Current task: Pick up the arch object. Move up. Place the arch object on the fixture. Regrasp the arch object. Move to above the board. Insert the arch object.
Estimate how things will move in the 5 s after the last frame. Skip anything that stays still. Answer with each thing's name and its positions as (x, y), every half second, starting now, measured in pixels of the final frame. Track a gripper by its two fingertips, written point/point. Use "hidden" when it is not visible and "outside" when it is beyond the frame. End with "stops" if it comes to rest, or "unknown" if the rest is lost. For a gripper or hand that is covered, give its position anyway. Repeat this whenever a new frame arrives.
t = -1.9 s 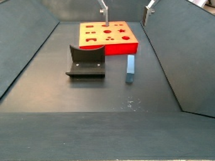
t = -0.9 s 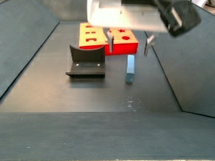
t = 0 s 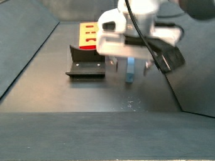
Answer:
blue arch block: (130, 69) (130, 69) (139, 68) (141, 68) (140, 67) (141, 63) (143, 53) (145, 40) (146, 24) (142, 8) (121, 1)
gripper: (118, 72)/(143, 75) (124, 77)/(149, 80) (133, 77)/(148, 79) (134, 77)/(145, 78) (133, 77)/(144, 78) (134, 73)/(145, 75) (136, 64)/(148, 65) (137, 53)/(151, 54) (141, 37)/(155, 38) (133, 17)/(148, 19) (114, 3)/(127, 4)

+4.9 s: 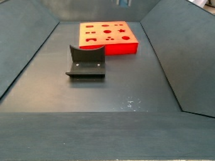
blue arch block: (124, 1) (111, 5) (98, 9) (88, 17) (86, 27) hidden hidden hidden (86, 56) stops
gripper: (116, 3)/(129, 5) (104, 7)/(117, 8) (91, 20)/(105, 21) (78, 22)/(92, 22) (81, 45)/(93, 44) (82, 62)/(93, 62) (77, 68)/(96, 68) (72, 58)/(97, 58) (69, 42)/(96, 42) (70, 15)/(98, 13) (71, 6)/(99, 4)

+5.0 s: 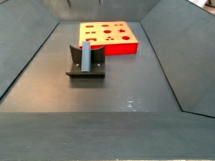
blue arch block: (86, 56) (86, 56) (86, 56) (86, 56) (86, 56) (86, 56) (86, 56) (86, 56) (87, 56) (88, 49) (86, 32)
gripper: (71, 6)/(99, 4) (71, 8)/(99, 4) (71, 7)/(100, 4) (71, 5)/(101, 4) (71, 5)/(101, 2) (71, 5)/(101, 2) (74, 26)/(102, 24) (76, 44)/(101, 42) (76, 55)/(100, 53) (83, 49)/(94, 48) (79, 30)/(92, 28)

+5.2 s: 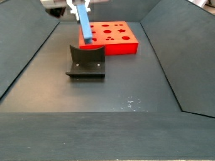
blue arch block: (85, 24) (80, 3) hidden hidden hidden hidden hidden hidden hidden hidden hidden
gripper: (77, 21)/(90, 19) outside outside outside outside outside outside outside outside outside outside

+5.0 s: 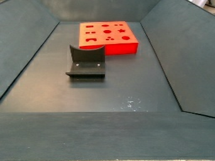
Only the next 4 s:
blue arch block: hidden hidden hidden (104, 4) (98, 12) (95, 19) (92, 25) (90, 28) (90, 33)
gripper: outside outside outside outside (97, 6)/(98, 9) (91, 15)/(92, 18) (90, 21)/(90, 25) (90, 21)/(90, 25) (89, 26)/(89, 30)

